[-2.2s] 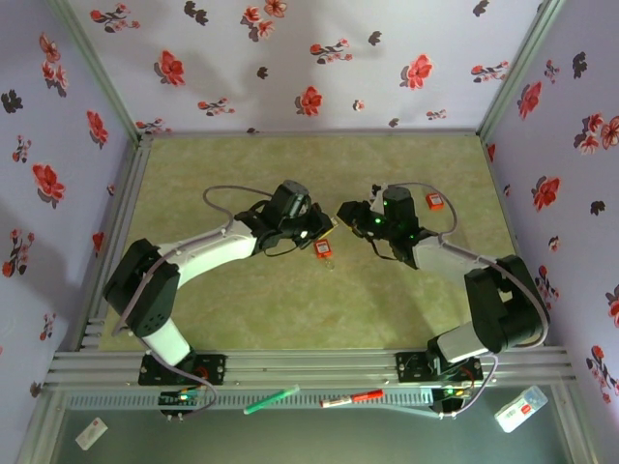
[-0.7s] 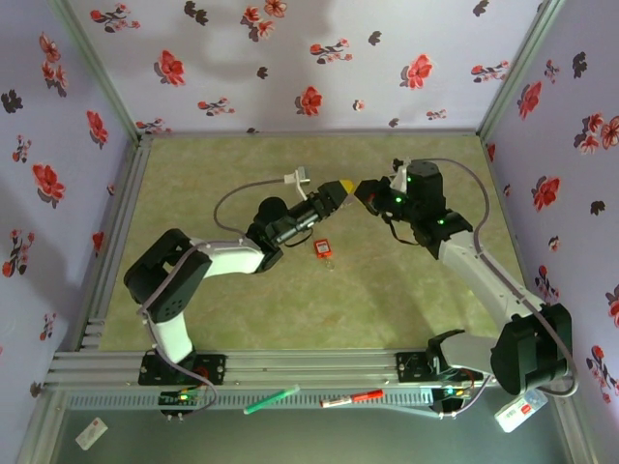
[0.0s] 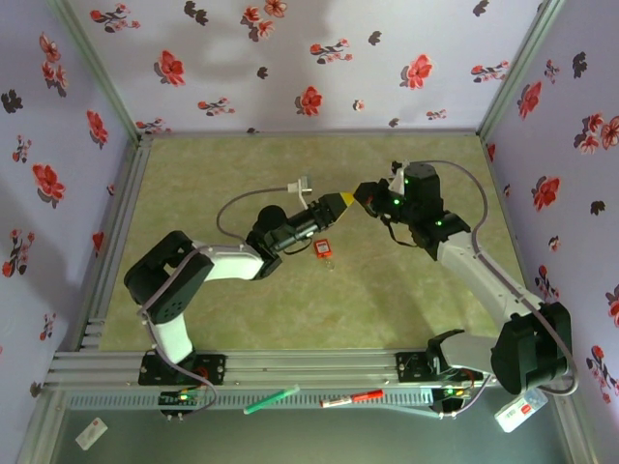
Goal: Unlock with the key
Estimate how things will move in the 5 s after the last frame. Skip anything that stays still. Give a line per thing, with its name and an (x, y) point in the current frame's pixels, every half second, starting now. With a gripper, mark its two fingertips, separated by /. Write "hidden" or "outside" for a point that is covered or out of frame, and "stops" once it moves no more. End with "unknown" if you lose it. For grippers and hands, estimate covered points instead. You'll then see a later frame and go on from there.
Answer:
red padlock with long shackle: hidden (433, 198) (433, 198) (433, 198) (433, 198) (433, 198) (433, 198) (430, 195) (414, 177) (392, 166) (369, 165)
small silver keys on ring: (350, 201) (349, 201) (349, 201) (349, 201) (335, 198) (318, 198) (312, 208) (314, 208) (326, 202) (338, 191) (346, 181)
robot's left gripper: (350, 203)/(354, 197) (351, 208)/(354, 204) (346, 202)/(348, 200) (347, 203)/(348, 202) (347, 202)/(347, 201) (311, 196)/(311, 196) (307, 208)/(308, 208) (306, 210)/(307, 210) (307, 209)/(307, 209) (348, 183)/(349, 183) (340, 181)/(341, 181)
robot's right gripper: (353, 193)/(353, 193) (350, 192)/(351, 192) (350, 194)/(350, 195) (350, 194)/(350, 195) (350, 193)/(356, 199) (430, 199)/(456, 208) (427, 200)/(450, 203) (425, 201)/(439, 203) (425, 205)/(434, 207) (369, 148)/(374, 155) (367, 162)/(370, 171)

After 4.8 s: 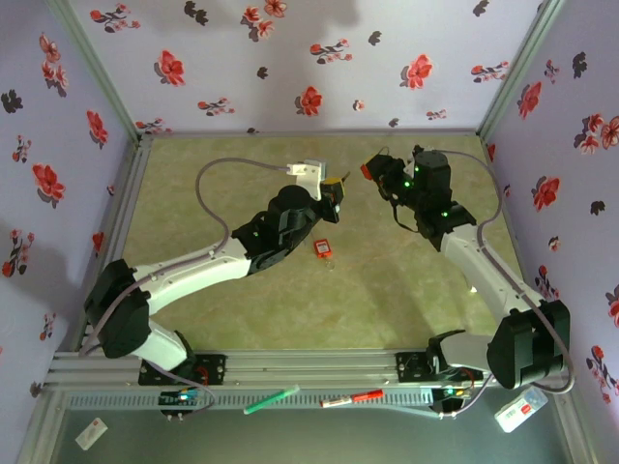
red padlock with long shackle: (372, 166) (365, 163) (361, 166) (359, 169) (360, 167) (362, 164) stops
small silver keys on ring: (344, 180) (348, 182) (347, 183) (346, 183) (346, 180) (347, 174) (350, 173) stops
robot's left gripper: (339, 180)/(340, 180) (342, 184)/(343, 184) (343, 185)/(344, 185) (342, 185)/(343, 185) (341, 182)/(342, 182) (340, 172)/(340, 172) (344, 178)/(345, 178) (349, 170)/(349, 170) (344, 167)/(345, 167) (347, 163)/(348, 163) (351, 160)/(352, 161)
robot's right gripper: (367, 163)/(371, 171) (361, 160)/(363, 168) (356, 163)/(359, 171) (353, 166)/(356, 174) (353, 164)/(355, 173) (355, 159)/(354, 169) (358, 166)/(359, 175) (361, 154)/(359, 164) stops

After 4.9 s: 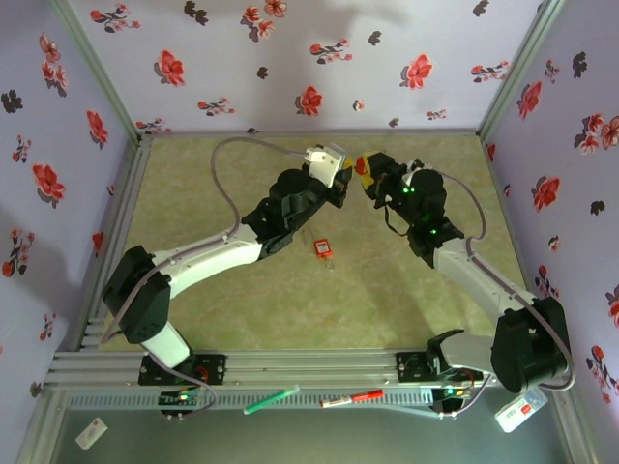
red padlock with long shackle: (367, 164) (364, 168) (361, 172) (360, 175) (361, 176) (364, 176) (370, 171) (377, 165) (381, 162) (380, 170) (371, 187)
small silver keys on ring: (352, 168) (350, 173) (347, 178) (346, 182) (348, 184) (351, 185) (358, 180) (365, 175) (369, 172) (368, 180) (361, 197)
robot's left gripper: (351, 161)/(352, 161) (349, 163)/(349, 164) (346, 171)/(346, 172) (345, 181)/(346, 182) (348, 181)/(349, 182) (355, 183)/(356, 183) (361, 183)/(362, 184) (368, 176)/(369, 176) (370, 170)/(371, 170) (370, 178)/(371, 179) (363, 195)/(367, 197)
robot's right gripper: (362, 158)/(360, 168) (360, 162)/(358, 172) (356, 165)/(355, 176) (353, 170)/(351, 181) (355, 169)/(353, 179) (360, 170)/(359, 180) (365, 170)/(364, 180) (371, 162)/(371, 172) (373, 155)/(374, 165) (374, 164)/(375, 174) (362, 185)/(365, 195)

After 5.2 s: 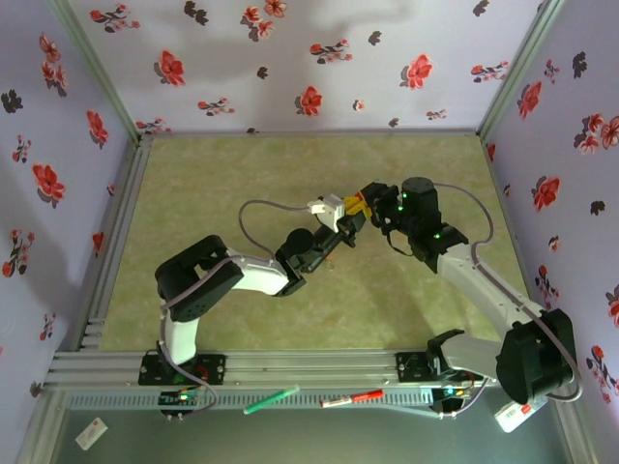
red padlock with long shackle: (367, 194) (363, 202) (360, 210) (360, 216) (361, 219) (362, 220) (364, 219) (366, 219) (368, 218) (371, 215) (374, 213)
small silver keys on ring: (357, 204) (353, 214) (349, 223) (348, 230) (350, 233) (352, 234) (355, 233) (357, 232) (359, 230) (361, 226) (365, 224)
robot's left gripper: (361, 201)/(366, 204) (353, 214)/(368, 225) (331, 237)/(348, 247) (333, 226)/(343, 232) (347, 227)/(352, 230) (355, 232)/(356, 233) (358, 233)/(361, 234) (358, 234)/(358, 234) (364, 229)/(364, 229) (365, 221)/(365, 221) (370, 217)/(370, 217)
robot's right gripper: (360, 192)/(363, 202) (354, 205)/(357, 215) (352, 206)/(355, 216) (354, 210)/(358, 219) (354, 213)/(360, 221) (358, 216)/(364, 224) (359, 216)/(365, 224) (359, 216)/(366, 224) (363, 213)/(370, 221) (363, 209)/(369, 216) (368, 204)/(374, 213)

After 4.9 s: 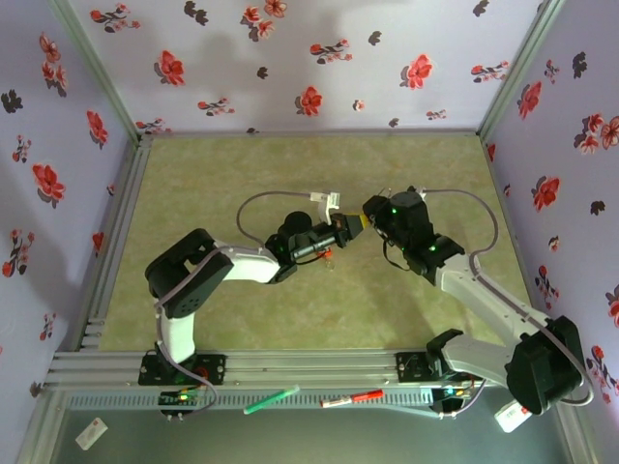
red padlock with long shackle: (374, 211) (372, 220) (369, 230) (366, 240) (364, 251) (362, 254) (361, 253) (356, 251) (347, 247) (338, 242) (337, 242)
small silver keys on ring: (366, 221) (362, 232) (358, 243) (355, 252) hidden hidden hidden hidden hidden (345, 260) (347, 262)
robot's left gripper: (368, 217)/(368, 217) (370, 232)/(371, 232) (367, 242)/(368, 244) (321, 219)/(350, 247) (310, 191)/(333, 189) (335, 225)/(351, 219) (348, 239)/(355, 235) (354, 237)/(354, 237) (340, 227)/(340, 227) (333, 217)/(333, 217) (328, 214)/(328, 213)
robot's right gripper: (366, 205)/(372, 213) (369, 219)/(375, 227) (364, 229)/(371, 237) (360, 237)/(369, 244) (361, 257)/(372, 255) (356, 261)/(367, 256) (355, 262)/(366, 257) (355, 263)/(366, 258) (346, 263)/(356, 258) (350, 258)/(381, 251) (352, 246)/(386, 245)

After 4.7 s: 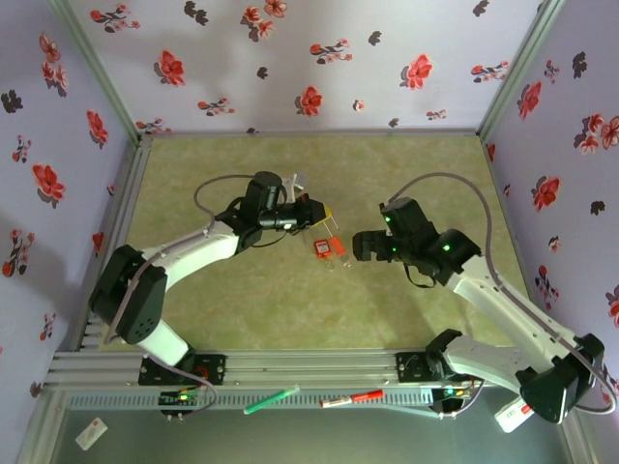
red padlock with long shackle: (335, 241) (339, 243) (343, 246) (344, 248) (345, 250) (347, 251) (361, 257) (371, 257) (373, 251) (373, 247) (367, 250)
small silver keys on ring: (345, 260) (348, 263) (351, 265) (350, 268) (349, 271) (350, 272) (361, 277) (368, 279) hidden hidden (374, 265)
robot's left gripper: (330, 214)/(330, 213) (329, 216)/(329, 216) (341, 216)/(341, 216) (349, 220)/(349, 220) (350, 221)/(350, 221) (350, 219)/(350, 219) (335, 214)/(344, 209) (306, 195)/(315, 189) (269, 199)/(279, 192) (257, 209)/(267, 201) (255, 211)/(265, 203)
robot's right gripper: (360, 244)/(397, 241) (346, 246)/(374, 245) (340, 235)/(354, 235) (341, 235)/(350, 235) (341, 238)/(347, 238) (341, 238)/(344, 237) (352, 245)/(353, 245) (378, 241)/(379, 241) (391, 231)/(391, 231) (364, 238)/(364, 238) (355, 245)/(355, 245)

